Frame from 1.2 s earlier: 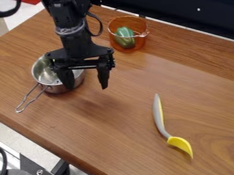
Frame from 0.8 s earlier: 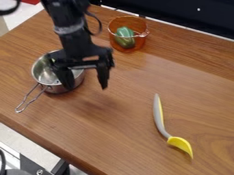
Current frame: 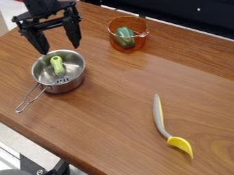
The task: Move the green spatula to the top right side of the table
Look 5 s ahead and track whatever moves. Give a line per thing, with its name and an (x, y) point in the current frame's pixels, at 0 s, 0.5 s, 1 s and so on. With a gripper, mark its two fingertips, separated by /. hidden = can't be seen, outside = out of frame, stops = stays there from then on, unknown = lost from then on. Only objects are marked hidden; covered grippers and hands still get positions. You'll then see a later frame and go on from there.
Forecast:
green-handled spatula: (60, 70) (60, 70) (60, 70) (60, 70) (60, 70) (60, 70) (60, 67) (59, 62) (67, 54) (82, 71) (96, 83)
black robot gripper: (45, 53)/(77, 47) (40, 59)/(70, 51) (43, 70)/(73, 64) (45, 77)/(76, 72) (48, 79)/(73, 76) (53, 80)/(69, 78) (55, 75)/(68, 73) (53, 67)/(67, 63) (60, 59)/(75, 55) (75, 73)/(90, 71) (89, 87)/(104, 86)

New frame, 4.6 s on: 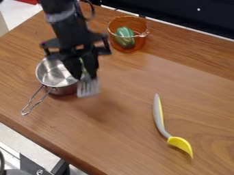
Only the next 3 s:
green-handled spatula: (86, 77) (105, 81) (152, 73) (176, 77) (190, 79) stops
black robot gripper: (79, 79)/(94, 77) (98, 86)/(113, 84) (143, 79)/(157, 72) (170, 83)/(181, 76) (185, 86)/(196, 78) (181, 86)/(197, 76) (177, 85)/(198, 72)

